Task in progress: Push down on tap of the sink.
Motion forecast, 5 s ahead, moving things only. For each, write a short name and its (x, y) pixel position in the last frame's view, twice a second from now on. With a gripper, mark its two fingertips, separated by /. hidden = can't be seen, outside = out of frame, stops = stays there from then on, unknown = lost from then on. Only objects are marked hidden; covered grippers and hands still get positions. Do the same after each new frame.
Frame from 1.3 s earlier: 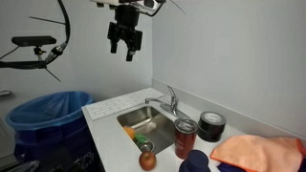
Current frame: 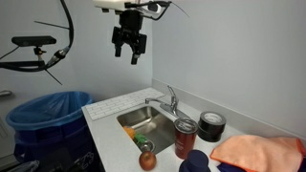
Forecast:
black two-finger gripper: (118, 56)/(134, 64) (125, 62)/(142, 68) (133, 68)/(150, 73) (141, 74)/(157, 77) (152, 77)/(167, 80) (162, 80)/(177, 82) (171, 83)/(186, 85) (171, 87)/(186, 89) (171, 90)/(186, 93) (171, 93)/(185, 96) (171, 94)/(185, 98)

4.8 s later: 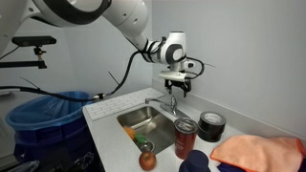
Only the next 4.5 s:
black two-finger gripper: (170, 94)/(185, 97) (171, 95)/(186, 99) (167, 97)/(182, 101) (165, 96)/(180, 100) (163, 94)/(178, 98) (157, 87)/(171, 90) (147, 77)/(161, 79) (138, 75)/(154, 77) (119, 77)/(134, 78) (99, 78)/(114, 79)

